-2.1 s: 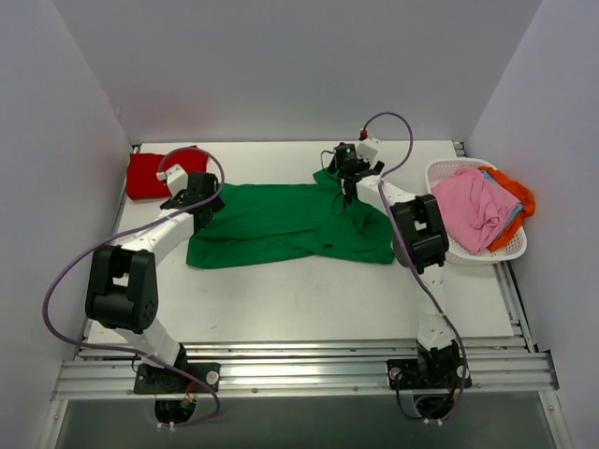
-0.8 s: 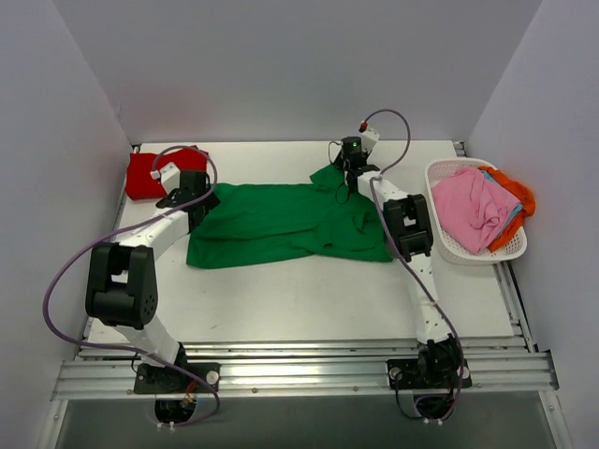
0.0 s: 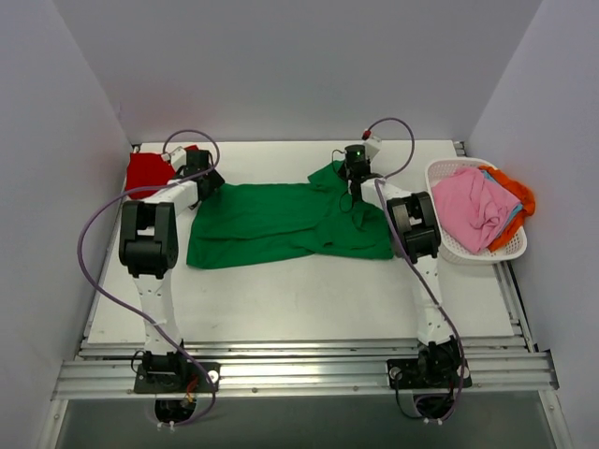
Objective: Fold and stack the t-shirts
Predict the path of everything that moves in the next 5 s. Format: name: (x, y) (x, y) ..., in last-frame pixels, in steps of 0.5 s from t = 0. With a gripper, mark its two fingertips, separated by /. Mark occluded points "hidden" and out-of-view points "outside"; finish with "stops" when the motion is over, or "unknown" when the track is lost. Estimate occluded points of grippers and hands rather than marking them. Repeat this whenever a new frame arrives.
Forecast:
green t-shirt: (294, 220) (295, 221) (295, 221) (295, 221) (294, 218) (287, 225) (283, 236) (284, 238) (284, 238) (282, 231) (275, 214)
left gripper: (225, 181)/(183, 183) (227, 169)/(197, 193) (222, 178)/(206, 191) (220, 180)/(210, 190) (216, 178)/(209, 184) (208, 195)/(203, 199) (201, 219)/(196, 223) (206, 227)/(192, 240) (213, 231)/(188, 256) (218, 236)/(185, 261) (224, 239)/(177, 259)
right gripper: (340, 171)/(355, 169) (343, 180)/(351, 179) (346, 182)/(351, 183) (347, 183)/(352, 184) (353, 177)/(358, 178) (356, 192)/(360, 191) (362, 226)/(367, 221) (349, 242)/(360, 231) (329, 253)/(345, 235) (327, 237)/(338, 222) (321, 193)/(328, 184)

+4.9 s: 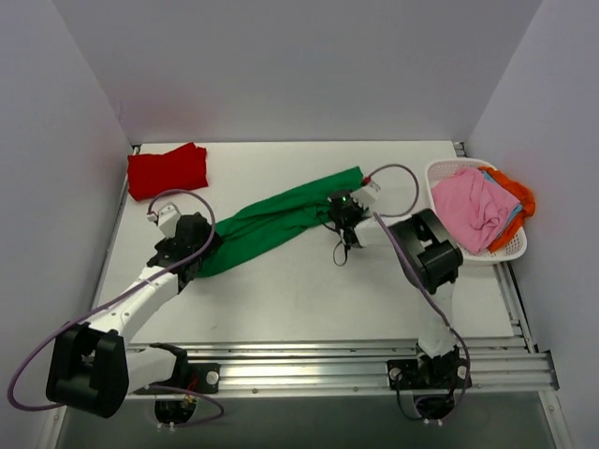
green t-shirt: (279, 221) (268, 201) (269, 200) (271, 197) (270, 195) (269, 198) (276, 214) (299, 225) stops
left gripper: (223, 240)/(183, 264) (233, 240)/(173, 245) (238, 231)/(183, 236) (219, 200)/(174, 226) (212, 202)/(168, 227) (213, 203)/(168, 227) (219, 205)/(171, 230) (242, 219)/(194, 241) (268, 267)/(227, 282) (275, 280)/(255, 298) (279, 286)/(269, 298)
right gripper: (329, 207)/(334, 199) (299, 172)/(312, 157) (274, 204)/(293, 183) (234, 246)/(250, 233) (226, 253)/(238, 241) (229, 261)/(235, 252) (273, 276)/(283, 257) (310, 294)/(324, 263) (311, 304)/(326, 275) (301, 301)/(314, 279) (303, 301)/(313, 289)

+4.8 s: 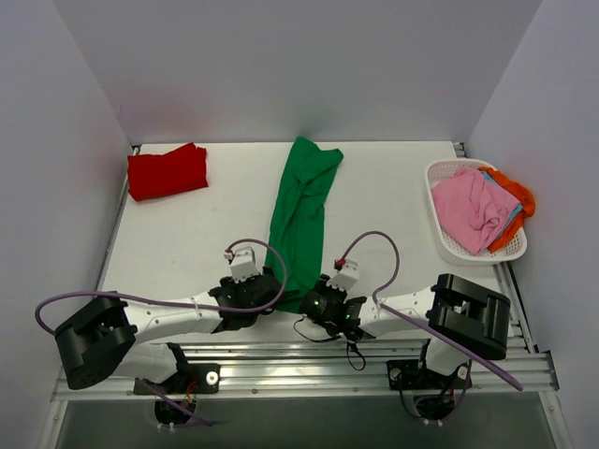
green t-shirt: (299, 225) (298, 223) (304, 229) (308, 237) (310, 221) (311, 213) stops
left gripper: (277, 283)/(264, 299) (283, 290)/(277, 296) (282, 291)/(277, 296) (273, 282)/(268, 286) (279, 249)/(274, 252) (289, 222)/(282, 224) (288, 190)/(274, 193) (279, 193)/(254, 193) (275, 239)/(258, 229) (285, 238)/(272, 231) (287, 238)/(279, 240)
right gripper: (302, 303)/(314, 287) (304, 298)/(310, 292) (315, 305)/(320, 300) (322, 307)/(326, 303) (324, 270)/(329, 266) (315, 237)/(322, 233) (306, 199)/(319, 189) (312, 218)/(332, 194) (317, 251)/(333, 224) (309, 252)/(324, 227) (302, 243)/(321, 217)

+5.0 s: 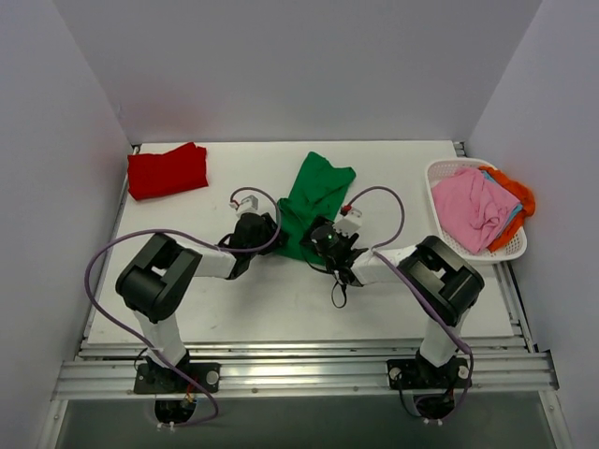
green t-shirt: (312, 209) (315, 209) (322, 210) (322, 210) (322, 220) (323, 236) (326, 247) (330, 246) (335, 245) (336, 240) (335, 225)
left gripper: (287, 238)/(279, 240) (289, 239)/(284, 243) (292, 240)/(288, 244) (293, 240)/(289, 244) (293, 244)/(289, 247) (294, 248)/(290, 252) (300, 249)/(296, 253) (310, 242)/(307, 245) (321, 234)/(317, 238) (327, 222)/(321, 226) (336, 196)/(320, 204)
right gripper: (301, 242)/(321, 217) (303, 255)/(323, 230) (310, 271)/(330, 245) (323, 264)/(334, 251) (328, 268)/(335, 261) (329, 278)/(335, 274) (333, 283)/(339, 280) (343, 274)/(349, 270) (353, 264)/(359, 261) (360, 236)/(366, 232) (353, 205)/(362, 199)

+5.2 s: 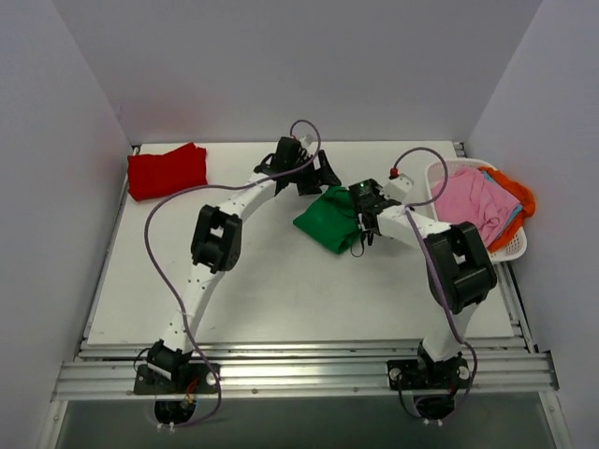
green t-shirt: (334, 218) (337, 214) (337, 214) (339, 211) (330, 192) (285, 165) (238, 156) (227, 152) (215, 157) (163, 162) (143, 160)
folded red t-shirt: (168, 172) (168, 172) (168, 172) (168, 172) (168, 172) (168, 172) (168, 172) (167, 171) (163, 172) (157, 174) (153, 175)
left gripper: (340, 183)/(319, 193) (313, 167)/(294, 181) (315, 199)/(295, 216) (333, 223)/(319, 240) (321, 201)/(314, 211) (271, 162)/(267, 165) (231, 142)/(227, 146) (216, 137)/(212, 141) (198, 143)/(195, 147) (147, 149)/(144, 152) (134, 145)/(131, 149)
right gripper: (350, 189)/(360, 183) (367, 178)/(390, 163) (379, 201)/(405, 179) (385, 216)/(417, 187) (386, 220)/(419, 191) (389, 224)/(424, 196) (387, 227)/(422, 199) (384, 228)/(419, 200) stops

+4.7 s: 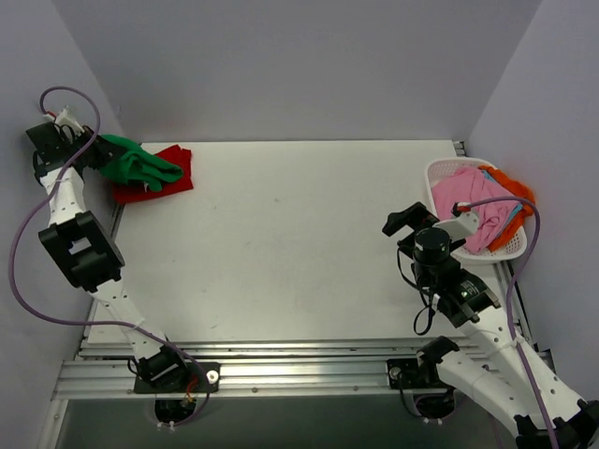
green t-shirt: (139, 164) (148, 157) (218, 119) (157, 164) (152, 169) stops
left gripper: (126, 149)/(124, 152) (141, 141)/(138, 145) (193, 105)/(190, 109) (134, 167)/(130, 172) (121, 173)/(116, 180) (113, 175)/(106, 187) (105, 165)/(98, 194) (103, 147)/(101, 198) (112, 133)/(120, 207) (122, 129)/(129, 212) (180, 181)/(178, 196)

